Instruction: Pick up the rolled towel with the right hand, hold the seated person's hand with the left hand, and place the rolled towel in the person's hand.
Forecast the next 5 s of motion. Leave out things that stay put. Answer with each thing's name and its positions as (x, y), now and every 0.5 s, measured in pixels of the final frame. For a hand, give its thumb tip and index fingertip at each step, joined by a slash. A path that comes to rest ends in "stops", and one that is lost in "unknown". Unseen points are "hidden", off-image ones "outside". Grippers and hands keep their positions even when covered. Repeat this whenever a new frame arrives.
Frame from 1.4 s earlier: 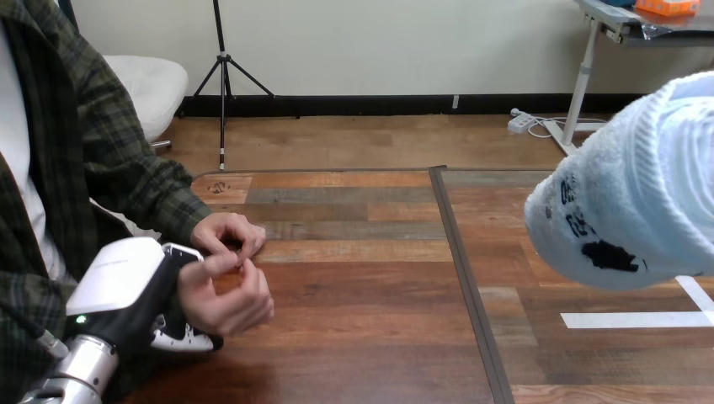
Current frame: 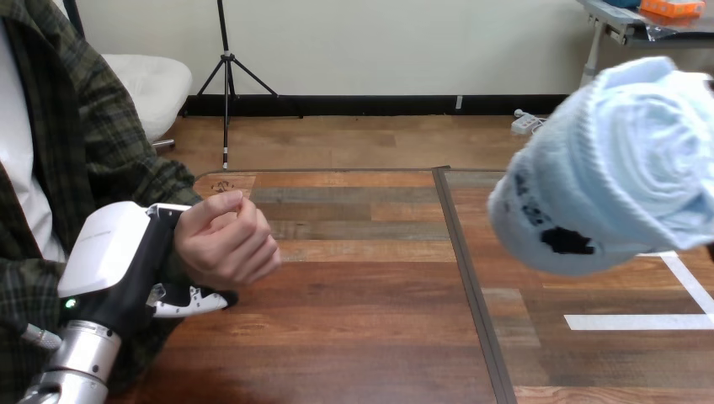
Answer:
rolled white towel: (607, 170) (566, 180) (524, 194) (485, 206) (440, 225) (401, 241) (382, 252) (385, 251) (381, 249) (377, 249) (372, 250)
left robot hand: (234, 298)/(205, 223) (253, 295)/(221, 218) (272, 291)/(237, 213) (290, 287)/(252, 208) (300, 292)/(264, 211) (312, 295)/(277, 216) (323, 300)/(289, 219) (334, 302)/(303, 220) (339, 301)/(307, 218) (339, 302)/(306, 219) (335, 304)/(301, 220)
right robot hand: (546, 238)/(591, 128) (510, 245)/(550, 134) (476, 254)/(509, 143) (444, 262)/(471, 151) (405, 276)/(422, 169) (377, 290)/(379, 184) (365, 298)/(354, 193) (368, 294)/(353, 190) (365, 291)/(350, 188) (361, 290)/(345, 187) (356, 291)/(339, 189)
human hand on the left: (242, 196)/(241, 206) (257, 189)/(275, 209) (272, 181)/(312, 213) (286, 174)/(347, 217) (300, 177)/(362, 230) (330, 174)/(388, 247) (360, 172)/(402, 250) (375, 177)/(382, 220) (387, 190)/(361, 217) (391, 199)/(346, 220) (386, 201)/(338, 223)

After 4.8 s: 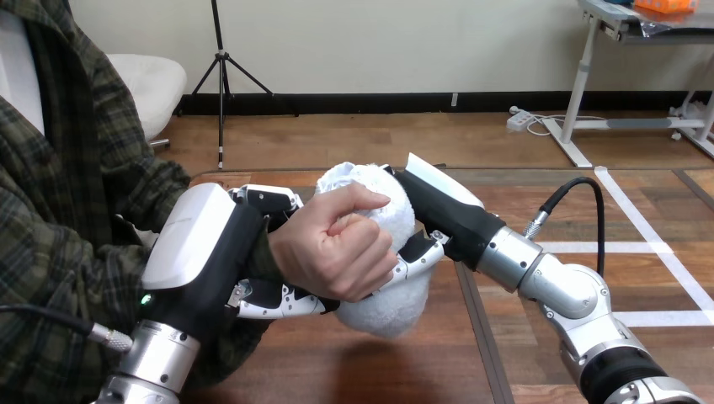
rolled white towel: (374, 250) (370, 250) (368, 248) (359, 235) (360, 217) (370, 215) (361, 220) (353, 226) (330, 221) (297, 209) (270, 199)
left robot hand: (337, 304)/(303, 220) (334, 303)/(300, 219) (334, 300)/(298, 216) (332, 291)/(292, 206) (332, 285)/(283, 189) (330, 288)/(275, 165) (323, 297)/(260, 145) (319, 310)/(247, 146) (322, 326)/(244, 146) (329, 343)/(243, 137) (335, 356)/(242, 131)
right robot hand: (358, 291)/(341, 189) (355, 291)/(338, 188) (354, 289)/(336, 185) (351, 278)/(328, 171) (353, 256)/(314, 146) (359, 229)/(312, 121) (373, 213)/(334, 104) (389, 223)/(354, 112) (406, 241)/(372, 133) (425, 257)/(391, 154) (440, 270)/(406, 171)
human hand on the left: (388, 201)/(340, 223) (385, 200)/(336, 222) (385, 196)/(334, 216) (379, 185)/(327, 202) (360, 161)/(311, 181) (339, 144)/(293, 166) (335, 150)/(290, 171) (346, 169)/(303, 188) (339, 181)/(302, 200) (316, 185)/(287, 205) (297, 189)/(274, 209)

